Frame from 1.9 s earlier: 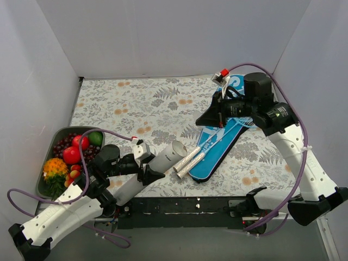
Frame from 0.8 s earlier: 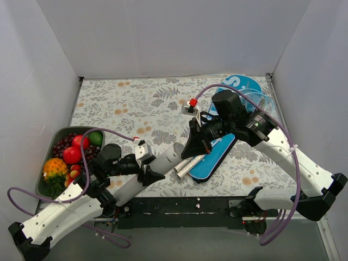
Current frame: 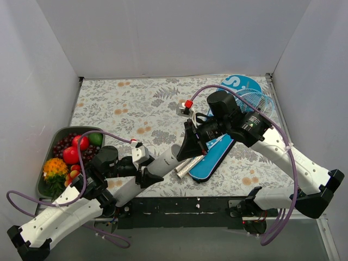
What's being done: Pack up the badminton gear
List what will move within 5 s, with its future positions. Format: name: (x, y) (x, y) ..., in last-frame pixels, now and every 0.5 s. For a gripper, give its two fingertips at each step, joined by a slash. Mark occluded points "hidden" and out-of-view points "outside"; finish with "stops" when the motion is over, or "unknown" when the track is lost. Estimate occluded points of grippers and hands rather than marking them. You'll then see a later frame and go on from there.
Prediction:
white shuttlecock tube: (147, 175) (145, 177) (144, 178) (144, 177) (145, 176) (144, 177) (146, 176) (156, 163) (166, 133) (147, 114) (131, 119)
robot's left gripper: (161, 165)/(164, 179) (161, 166)/(163, 180) (159, 167)/(162, 181) (159, 166)/(162, 181) (159, 166)/(162, 180) (158, 166)/(161, 181) (161, 168)/(164, 182) (165, 154)/(169, 167) (172, 118)/(182, 126) (147, 93)/(158, 96) (127, 110)/(138, 110)
robot's right gripper: (176, 159)/(176, 159) (176, 167)/(175, 164) (173, 165)/(172, 162) (169, 154)/(169, 154) (170, 151)/(170, 151) (175, 157)/(175, 157) (177, 167)/(177, 167) (197, 136)/(197, 136) (202, 144)/(202, 144) (201, 154)/(201, 154) (198, 160)/(198, 160)

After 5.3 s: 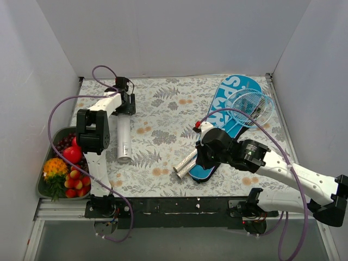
blue badminton racket: (221, 134) (221, 134) (221, 134) (221, 134) (220, 133) (219, 132) (228, 127) (239, 136) (240, 139) (240, 141) (240, 143)
blue badminton racket: (225, 133) (225, 133) (225, 133) (224, 132) (223, 131) (222, 130) (231, 125) (245, 133) (245, 136) (244, 139) (244, 141)
robot's left gripper: (117, 115)/(130, 114) (108, 110)/(127, 110) (123, 94)/(144, 96) (144, 123)/(163, 129) (143, 128)/(162, 135) (143, 131)/(161, 138) (143, 131)/(161, 138) (161, 132)/(178, 140) (194, 133)/(210, 140) (192, 131)/(208, 139) (201, 137)/(207, 139)
robot's right gripper: (196, 162)/(196, 162) (197, 151)/(198, 150) (213, 136)/(218, 137) (213, 137)/(221, 140) (209, 136)/(217, 140) (213, 138)/(213, 138) (221, 134)/(221, 134) (234, 144)/(234, 144) (236, 149)/(236, 149) (235, 149)/(235, 149) (234, 151)/(234, 151)

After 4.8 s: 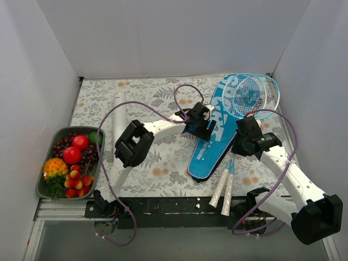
blue racket bag: (224, 126) (221, 127) (198, 129) (173, 131) (167, 133) stops
blue badminton racket: (240, 143) (240, 144) (238, 142) (236, 139) (236, 136) (231, 135) stops
blue badminton racket: (244, 140) (244, 141) (242, 140) (241, 137) (239, 134) stops
robot's left gripper: (198, 135)/(209, 140) (202, 138)/(203, 139) (170, 138)/(171, 138) (152, 142)/(153, 142) (144, 144)/(145, 144) (139, 141)/(152, 141) (157, 143)/(171, 147) (155, 157)/(168, 163) (156, 163)/(168, 169) (155, 165)/(163, 169) (158, 165)/(160, 166)
robot's right gripper: (234, 151)/(234, 151) (234, 152)/(234, 152) (232, 151)/(232, 151) (232, 146)/(232, 146) (231, 140)/(231, 140) (228, 130)/(239, 135) (224, 129)/(234, 132) (220, 142)/(230, 144) (218, 147)/(228, 148) (218, 150)/(227, 152) (218, 151)/(226, 153)

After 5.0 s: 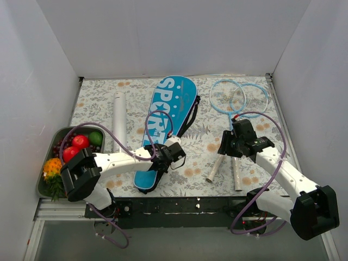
blue racket bag: (166, 133) (172, 131) (175, 129) (174, 127) (175, 126) (177, 124) (178, 123) (178, 123) (177, 125) (172, 129) (171, 131)
blue badminton racket: (229, 135) (229, 135) (229, 135) (228, 135) (229, 134) (231, 131) (221, 162) (212, 178) (201, 169) (185, 144) (180, 136)
robot's left gripper: (158, 165)/(160, 165) (165, 156)/(166, 156) (168, 151)/(169, 152) (166, 148)/(168, 148) (165, 146)/(167, 147) (169, 145)/(170, 145) (171, 139)/(172, 140) (171, 139)/(172, 139) (169, 149)/(171, 149) (167, 156)/(169, 156) (170, 159)/(172, 160)
robot's right gripper: (218, 151)/(227, 153) (223, 138)/(233, 140) (226, 126)/(235, 127) (226, 125)/(233, 126) (231, 131)/(231, 131) (230, 126)/(230, 126) (222, 154)/(222, 154) (214, 166)/(214, 166) (198, 157)/(198, 157) (184, 136)/(184, 136) (182, 131)/(188, 131)

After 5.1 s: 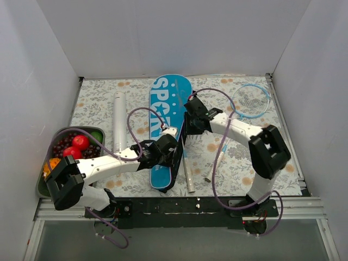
white shuttlecock tube: (120, 127) (120, 127) (120, 127) (120, 127) (120, 127) (120, 127) (120, 127) (118, 128) (113, 129) stops
blue racket bag: (171, 132) (172, 130) (172, 129) (172, 129) (172, 129) (167, 131) (158, 133) (152, 135) (147, 138) (142, 141) (152, 142)
blue badminton racket: (180, 136) (181, 134) (182, 133) (181, 133) (181, 132) (174, 131) (162, 133) (154, 135) (147, 138) (142, 141) (152, 142)
robot's left gripper: (171, 160)/(172, 160) (175, 154)/(176, 154) (175, 154)/(176, 154) (175, 154)/(176, 154) (174, 154)/(176, 154) (171, 161)/(172, 161) (174, 161)/(175, 162) (173, 163)/(175, 163) (171, 164)/(173, 165) (171, 167)/(173, 168) (179, 167)/(180, 168)
robot's right gripper: (185, 134)/(191, 133) (196, 167)/(202, 166) (197, 182)/(203, 182) (191, 181)/(198, 181) (192, 182)/(192, 182) (187, 175)/(189, 175) (178, 173)/(180, 173) (175, 176)/(177, 176) (173, 180)/(174, 180) (172, 185)/(173, 184) (175, 182)/(181, 178)

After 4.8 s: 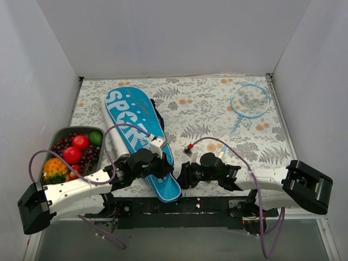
blue racket bag: (142, 142) (162, 141) (181, 139) (192, 138) (192, 138) (191, 138) (190, 138) (190, 138) (188, 136) stops
blue badminton racket: (142, 142) (162, 141) (181, 139) (192, 138) (192, 138) (191, 138) (190, 138) (190, 138) hidden hidden hidden
robot's left gripper: (173, 168)/(174, 168) (187, 168)/(188, 169) (186, 169)/(187, 170) (184, 167)/(185, 168) (184, 167)/(185, 168) (183, 168)/(184, 169) (181, 168)/(182, 169) (180, 167)/(181, 168) (176, 164)/(178, 164) (174, 163)/(175, 163) (174, 163)/(175, 163)
robot's right gripper: (172, 186)/(174, 184) (185, 174)/(194, 171) (197, 176)/(197, 176) (187, 179)/(187, 179) (178, 180)/(178, 180) (175, 180)/(175, 180) (171, 179)/(171, 179) (172, 179)/(173, 179) (196, 162)/(202, 162) (228, 143)/(235, 145) (229, 138)/(236, 141)

